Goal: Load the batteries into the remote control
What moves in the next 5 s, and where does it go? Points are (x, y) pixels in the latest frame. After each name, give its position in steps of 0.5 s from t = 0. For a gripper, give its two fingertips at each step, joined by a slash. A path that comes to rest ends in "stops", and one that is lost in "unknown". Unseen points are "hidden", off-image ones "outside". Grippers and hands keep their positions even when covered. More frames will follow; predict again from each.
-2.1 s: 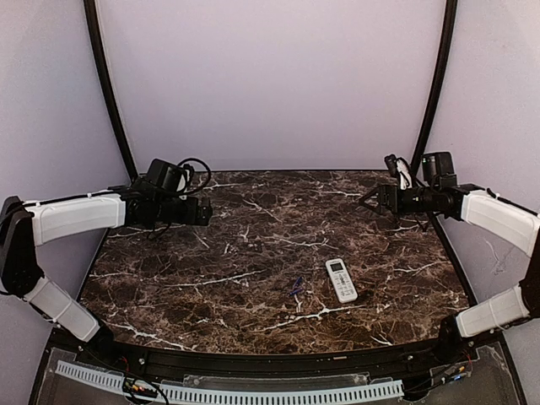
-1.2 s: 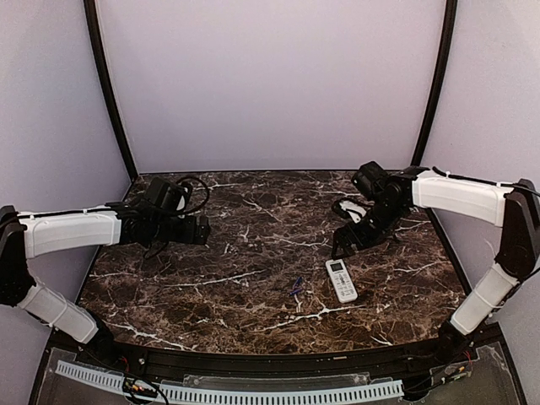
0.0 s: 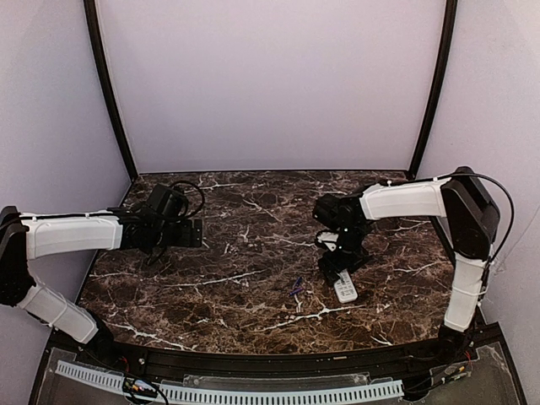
white remote control: (341, 280) (332, 270) (320, 256) (305, 235) (289, 213) (282, 204) (281, 204) (275, 203) (266, 203) stops
robot's left gripper: (169, 230)/(201, 232) (173, 231)/(205, 234) (190, 223)/(218, 229) (232, 231)/(244, 248) (270, 225)/(278, 247) (285, 225)/(293, 246) (291, 222)/(296, 233) (275, 218)/(286, 228) (262, 219)/(276, 227) stops
robot's right gripper: (330, 284)/(351, 271) (330, 280)/(344, 272) (301, 223)/(311, 219) (291, 198)/(291, 197) (281, 199)/(275, 196) (278, 199)/(271, 194) (276, 199)/(269, 194) (275, 186)/(279, 181) (269, 188)/(281, 187) (262, 192)/(272, 190) (262, 194)/(268, 193)

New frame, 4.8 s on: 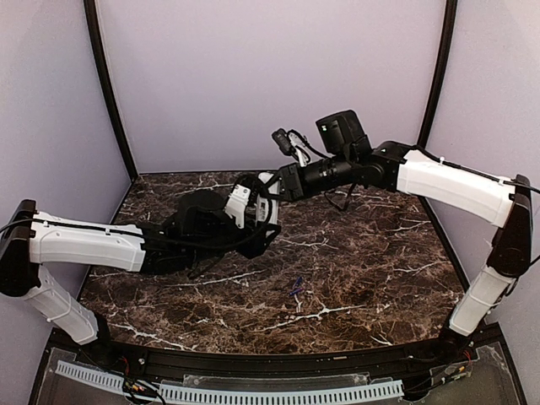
white remote control: (267, 206) (267, 207) (288, 212) (291, 227) (289, 236) (287, 240) (284, 240) (284, 240) (284, 240) (283, 237) (283, 234)
white battery cover: (263, 213) (263, 214) (284, 222) (288, 236) (287, 245) (285, 248) (283, 249) (283, 249) (282, 248) (281, 246) (280, 244)
robot's left gripper: (264, 221)/(280, 229) (258, 219)/(280, 230) (236, 208)/(261, 236) (260, 246)/(267, 282) (272, 246)/(275, 268) (280, 248)/(282, 265) (281, 247)/(282, 264) (281, 247)/(282, 264) (281, 246)/(283, 264) (280, 243)/(282, 259) (279, 241)/(281, 256)
robot's right gripper: (261, 194)/(269, 193) (266, 193)/(270, 192) (292, 196)/(294, 197) (288, 215)/(290, 216) (286, 224)/(288, 225) (283, 227)/(286, 228) (280, 228)/(283, 229) (280, 229)/(283, 230) (279, 228)/(282, 229) (279, 226)/(281, 226) (280, 223)/(282, 224)

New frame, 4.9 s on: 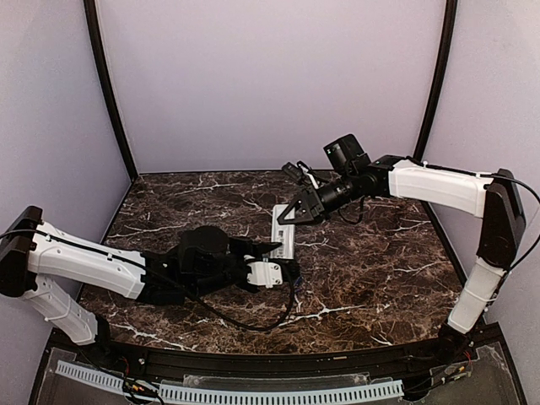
white remote control: (283, 235) (284, 234) (285, 234) (284, 235) (284, 235) (294, 234) (307, 233) (325, 230) (334, 231) (338, 234) (342, 234)
white battery cover: (280, 244) (281, 242) (281, 241) (279, 242) (278, 242) (264, 245) (249, 249) hidden hidden hidden hidden
robot's left gripper: (279, 242)/(281, 257) (277, 238)/(280, 253) (276, 239)/(279, 254) (274, 239)/(277, 254) (271, 238)/(275, 254) (262, 243)/(266, 260) (238, 232)/(251, 251) (249, 254)/(259, 270) (267, 274)/(273, 287) (285, 278)/(290, 289) (296, 274)/(301, 283)
robot's right gripper: (279, 223)/(282, 224) (281, 222)/(284, 223) (283, 221)/(285, 223) (286, 223)/(288, 225) (284, 224)/(286, 227) (287, 221)/(289, 224) (307, 220)/(309, 223) (329, 215)/(330, 217) (337, 216)/(338, 217) (341, 222)/(342, 222) (345, 221)/(346, 222)

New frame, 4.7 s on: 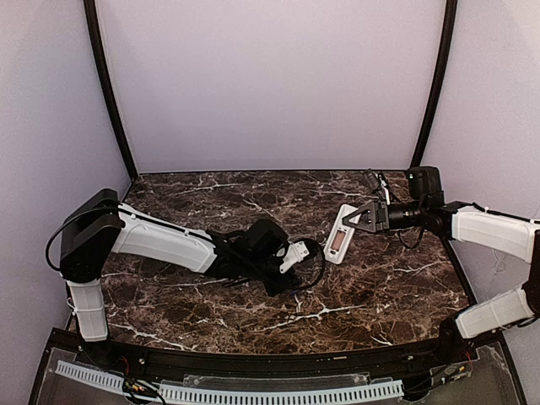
white remote control: (342, 234) (343, 234) (344, 235) (345, 234) (349, 232) (354, 231) (356, 231) (357, 233) (357, 236) (340, 245) (317, 254)
robot's left gripper: (294, 274)/(299, 284) (295, 276)/(299, 285) (293, 275)/(297, 282) (293, 275)/(298, 283) (293, 276)/(299, 287) (297, 285)/(302, 298) (298, 292)/(301, 301) (296, 298)/(297, 303) (297, 298)/(298, 302) (283, 296)/(285, 299) (273, 261)/(275, 263)
robot's right gripper: (344, 221)/(345, 222) (345, 221)/(346, 222) (346, 222)/(348, 222) (347, 221)/(348, 222) (353, 218)/(354, 220) (358, 219)/(360, 220) (360, 218)/(361, 220) (360, 221)/(362, 222) (360, 222)/(362, 223) (354, 227)/(355, 229) (319, 242)/(321, 244)

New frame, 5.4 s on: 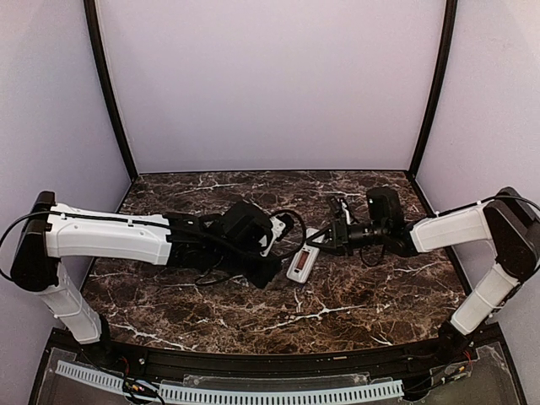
white remote control: (305, 256) (300, 256) (300, 256) (299, 256) (299, 256) (299, 256) (298, 257) (297, 258) (296, 260) (297, 265) (297, 270)
robot's left gripper: (277, 267)/(280, 269) (283, 270)/(285, 272) (284, 265)/(287, 267) (285, 263)/(288, 264) (285, 262)/(288, 264) (283, 261)/(289, 264) (279, 259)/(290, 265) (280, 257)/(293, 265) (275, 246)/(296, 258) (265, 257)/(273, 281) (279, 285)/(278, 300)
robot's right gripper: (308, 243)/(309, 245) (302, 243)/(304, 246) (300, 243)/(302, 246) (300, 243)/(303, 245) (299, 243)/(302, 246) (299, 243)/(302, 246) (299, 244)/(301, 247) (298, 245)/(300, 248) (298, 245)/(300, 248) (298, 252)/(299, 255) (295, 256)/(296, 259)

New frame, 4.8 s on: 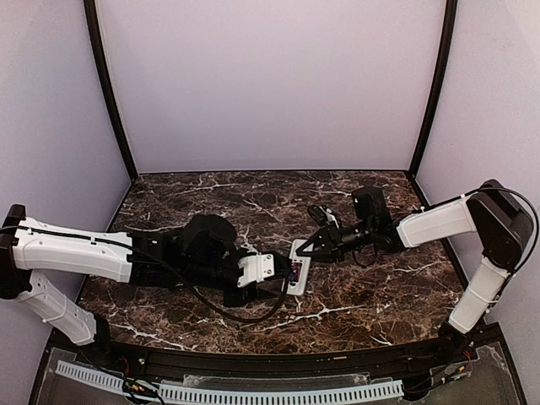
white remote control: (298, 267) (295, 273) (293, 277) (293, 278) (293, 277) (295, 269) (297, 254) (299, 235) (299, 236) (301, 234) (312, 225)
purple battery: (294, 273) hidden hidden hidden hidden hidden (293, 261) (296, 241) hidden hidden (285, 266)
robot's left gripper: (275, 277)/(276, 296) (285, 286)/(284, 297) (289, 285)/(288, 296) (290, 289)/(289, 298) (289, 288)/(288, 294) (290, 285)/(289, 293) (275, 250)/(280, 260) (254, 255)/(263, 261) (256, 268)/(269, 275) stops
robot's right gripper: (298, 254)/(299, 257) (294, 261)/(296, 264) (292, 263)/(294, 266) (291, 264)/(293, 267) (291, 266)/(293, 269) (291, 266)/(292, 269) (297, 245)/(299, 247) (296, 224)/(301, 223) (294, 232)/(299, 229) (288, 237)/(292, 232) (305, 220)/(310, 216)

